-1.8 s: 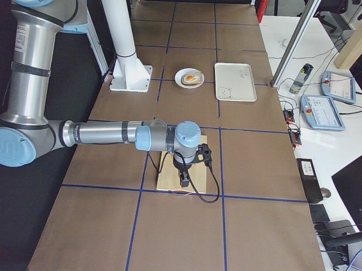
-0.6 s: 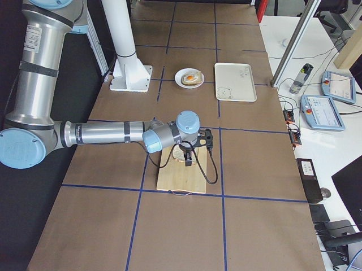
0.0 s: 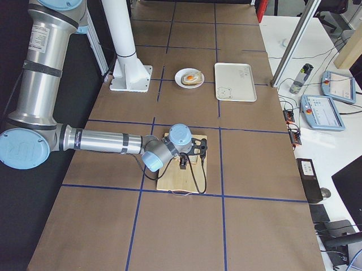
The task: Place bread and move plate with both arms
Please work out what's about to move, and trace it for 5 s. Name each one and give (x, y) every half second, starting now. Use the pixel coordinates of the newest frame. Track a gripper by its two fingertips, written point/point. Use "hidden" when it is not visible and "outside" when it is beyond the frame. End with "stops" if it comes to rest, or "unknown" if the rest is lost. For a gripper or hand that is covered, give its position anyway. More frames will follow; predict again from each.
plain bread slice: (186, 155) (186, 155) (186, 155) (186, 155) (186, 155) (186, 155) (186, 147) (186, 140) (191, 121) (198, 93) (197, 84)
robot's right gripper: (186, 147)/(184, 164) (185, 150)/(182, 163) (183, 152)/(181, 164) (182, 152)/(180, 163) (181, 153)/(179, 163) (181, 156)/(180, 160) (181, 157)/(180, 158) (180, 149)/(180, 150) (186, 127)/(186, 127) (194, 94)/(194, 94) (190, 73)/(190, 74)

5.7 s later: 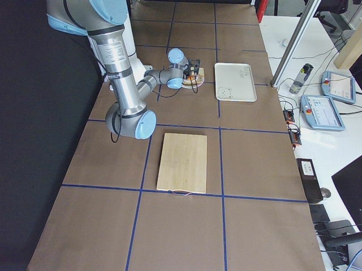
robot's left gripper: outside outside outside outside outside outside outside (204, 7)/(202, 9) (200, 28)/(200, 29) (192, 45)/(193, 46) (189, 57)/(190, 55)
robot's right gripper: (191, 74)/(191, 74) (190, 76)/(190, 77) (188, 78)/(188, 78) (189, 76)/(188, 80) (195, 76)/(194, 88) (206, 85)/(206, 97) (206, 100)/(210, 113) (198, 128)/(205, 143) (183, 152)/(190, 170) (178, 162)/(183, 180) (178, 162)/(183, 181)

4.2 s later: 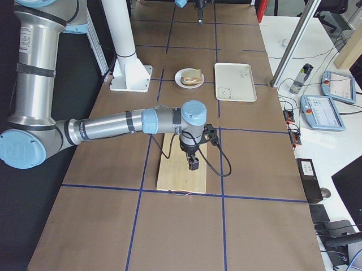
plain bread slice: (192, 75) (192, 75) (192, 75) (192, 75) (192, 75) (192, 75) (191, 75) (191, 74) (196, 71) (212, 66) (221, 66)
white round plate: (189, 78) (189, 78) (189, 78) (189, 78) (189, 78) (189, 78) (189, 79) (190, 78) (194, 75) (210, 69) (220, 69)
bread slice with fried egg: (192, 78) (192, 78) (192, 78) (192, 78) (192, 78) (192, 78) (192, 79) (192, 78) (196, 75) (213, 70) (222, 70)
robot's left gripper: (198, 34)/(198, 36) (190, 49)/(192, 49) (188, 60)/(190, 57) (187, 67)/(189, 64) (187, 71)/(188, 69) (186, 73)/(186, 72) (186, 74)/(186, 74) (186, 74)/(186, 74) (188, 70)/(188, 69) (201, 64)/(201, 64) (219, 66)/(219, 66)
robot's right gripper: (181, 157)/(187, 175) (178, 162)/(183, 181) (178, 162)/(183, 181) stops

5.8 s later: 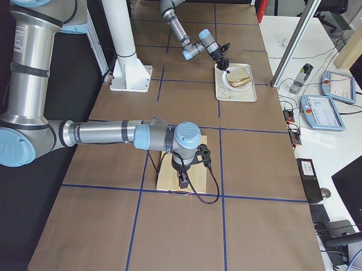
robot's left gripper: (229, 74)/(229, 74) (230, 72)/(232, 71) (225, 60)/(231, 57) (215, 40)/(218, 40) (206, 16)/(204, 21) outside/(197, 2) outside outside stops

